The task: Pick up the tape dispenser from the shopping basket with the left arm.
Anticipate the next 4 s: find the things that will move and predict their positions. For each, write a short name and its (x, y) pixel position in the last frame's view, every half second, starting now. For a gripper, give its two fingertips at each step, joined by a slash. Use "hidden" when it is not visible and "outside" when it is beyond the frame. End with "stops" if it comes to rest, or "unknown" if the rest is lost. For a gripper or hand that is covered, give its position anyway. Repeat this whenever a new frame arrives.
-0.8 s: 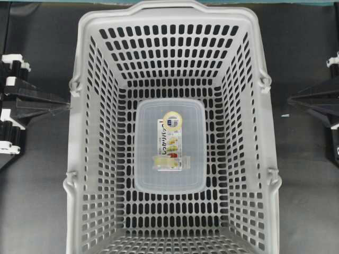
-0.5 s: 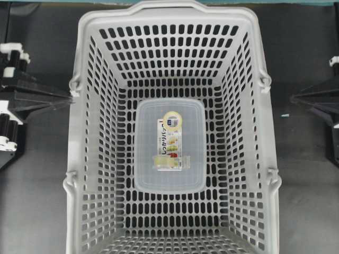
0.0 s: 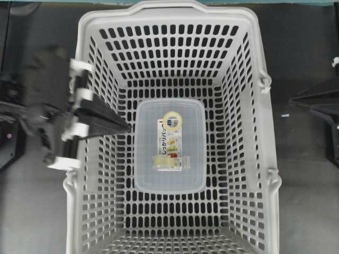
clear tape dispenser with yellow tape: (171, 162) (171, 162) (171, 162) (175, 159) (178, 155) (183, 145) (184, 141) stops
left gripper: (131, 126)/(131, 130) (150, 134)/(147, 153) (167, 139)/(162, 170) (168, 143)/(165, 166) (169, 148)/(168, 161) (173, 139)/(173, 151) (174, 135)/(175, 147) stops
right gripper: (289, 99)/(289, 103) (288, 84)/(290, 116) (289, 84)/(291, 116) (289, 83)/(291, 116) (289, 83)/(291, 116) (291, 83)/(293, 116) stops

